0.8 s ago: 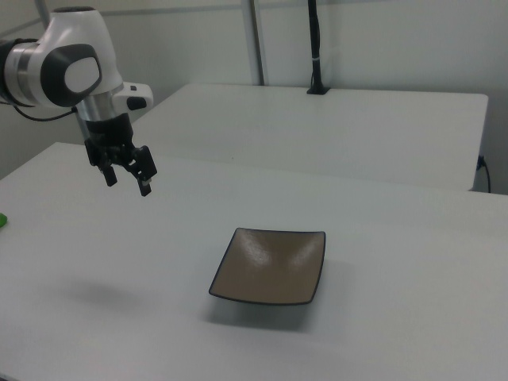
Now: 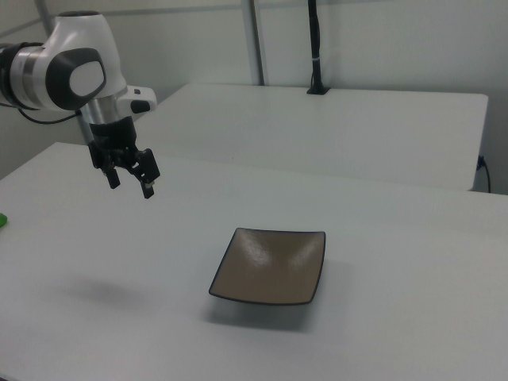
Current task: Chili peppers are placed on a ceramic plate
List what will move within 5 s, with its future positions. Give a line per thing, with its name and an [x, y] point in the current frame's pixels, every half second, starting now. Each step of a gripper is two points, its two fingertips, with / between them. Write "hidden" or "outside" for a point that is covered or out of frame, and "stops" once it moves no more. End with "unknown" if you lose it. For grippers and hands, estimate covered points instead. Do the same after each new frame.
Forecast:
green chili pepper: [1, 221] [1, 221] [1, 221] [1, 221] [1, 221] [1, 221] [1, 220] [1, 218] [14, 214] [40, 207] [66, 199]
gripper: [150, 196]/[119, 187] [134, 190]/[105, 178] [94, 190]/[71, 176] [48, 196]/[25, 180] [1, 212]/outside outside outside outside outside [15, 222]/[3, 221] [65, 212]/[52, 214]

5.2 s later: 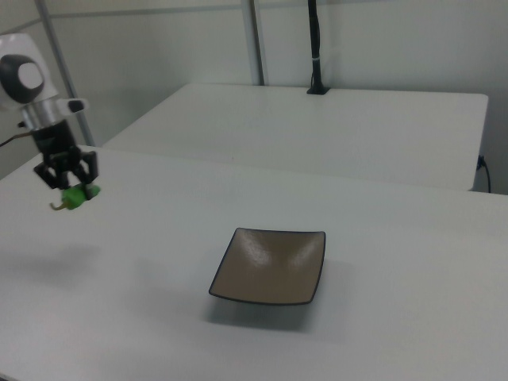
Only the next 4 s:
green chili pepper: [78, 196] [138, 209] [199, 223] [238, 236] [253, 248] [267, 260] [272, 264] stops
gripper: [91, 199]/[77, 202] [187, 195]/[172, 194] [236, 218]/[222, 213] [258, 238]/[239, 231] [270, 231]/[234, 219] [209, 200]/[173, 186] [190, 182]/[155, 172] [189, 191]/[156, 185] [191, 193]/[158, 187]

